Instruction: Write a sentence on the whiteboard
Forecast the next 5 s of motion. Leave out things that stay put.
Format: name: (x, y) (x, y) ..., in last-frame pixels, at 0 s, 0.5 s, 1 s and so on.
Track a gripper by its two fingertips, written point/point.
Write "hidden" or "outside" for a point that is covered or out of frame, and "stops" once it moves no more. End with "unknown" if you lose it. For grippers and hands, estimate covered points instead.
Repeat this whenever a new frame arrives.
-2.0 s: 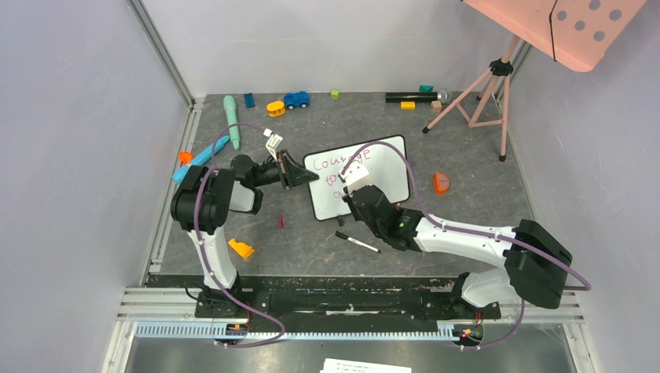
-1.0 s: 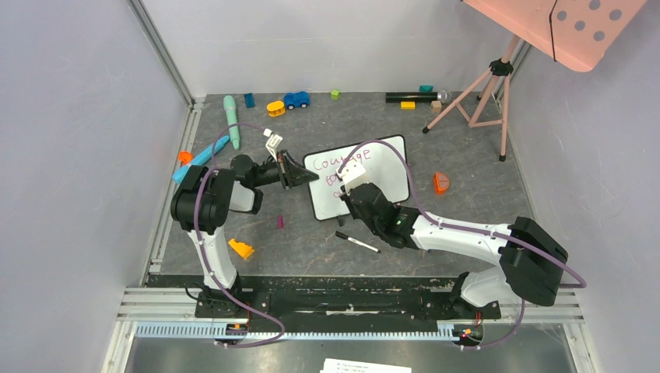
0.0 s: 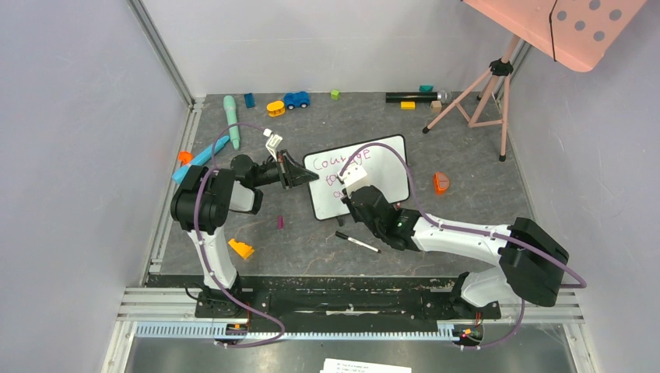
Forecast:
white marker with magenta tip: (345, 196) (345, 193) (348, 195) (349, 198) (352, 196) (358, 193) (357, 193) stops

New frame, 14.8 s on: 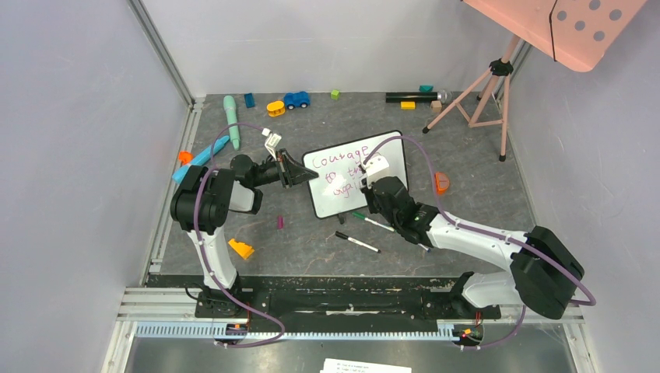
white marker with magenta tip: (365, 186) (365, 184) (364, 181) (366, 180) (367, 180) (371, 183) (375, 185) (380, 187) (384, 190) (388, 192) (393, 193)
robot's left gripper: (318, 174)/(318, 174) (318, 174)/(318, 174) (318, 174)/(318, 174) (318, 174)/(318, 174) (318, 174)/(318, 174) (318, 174)/(318, 174) (318, 174)/(318, 174) (318, 174)/(318, 174) (318, 174)/(318, 174) (316, 169)/(318, 179) (289, 163)/(296, 173)
robot's right gripper: (367, 189)/(369, 189) (367, 188)/(369, 188) (367, 183)/(368, 182) (369, 182)/(370, 181) (369, 183)/(371, 182) (372, 189)/(373, 189) (379, 184)/(380, 183) (377, 190)/(379, 189) (377, 191)/(378, 191) (386, 187)/(387, 187) (390, 191)/(391, 190)

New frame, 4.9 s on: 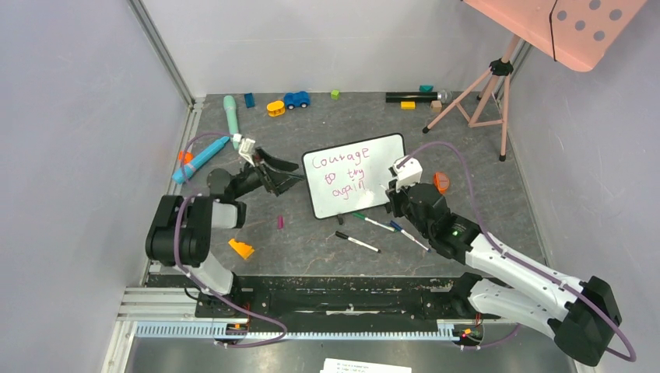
magenta marker cap: (279, 222) (279, 222) (279, 222) (279, 222) (279, 222) hidden (284, 221) (292, 216) (313, 219) (326, 225) (331, 228)
white marker with magenta tip: (392, 193) (397, 193) (403, 193) (405, 198) (402, 201) (399, 204) (395, 206) (372, 213) (358, 206) (357, 213) (356, 221)
robot's left gripper: (298, 165)/(303, 175) (261, 155)/(274, 161) (229, 193)/(243, 177) (266, 225)/(284, 216) (266, 230)/(279, 227) (270, 227)/(283, 224) (282, 220)/(282, 220) (289, 218)/(289, 218) (311, 221)/(311, 221) (326, 225)/(326, 225) (328, 229)/(328, 229)
robot's right gripper: (388, 190)/(390, 189) (396, 188)/(397, 188) (403, 190)/(404, 189) (405, 198)/(406, 197) (403, 201)/(404, 200) (399, 202)/(400, 202) (396, 204)/(397, 203) (375, 211)/(376, 210) (352, 214)/(353, 213) (360, 210)/(361, 209) (354, 221)/(355, 220)

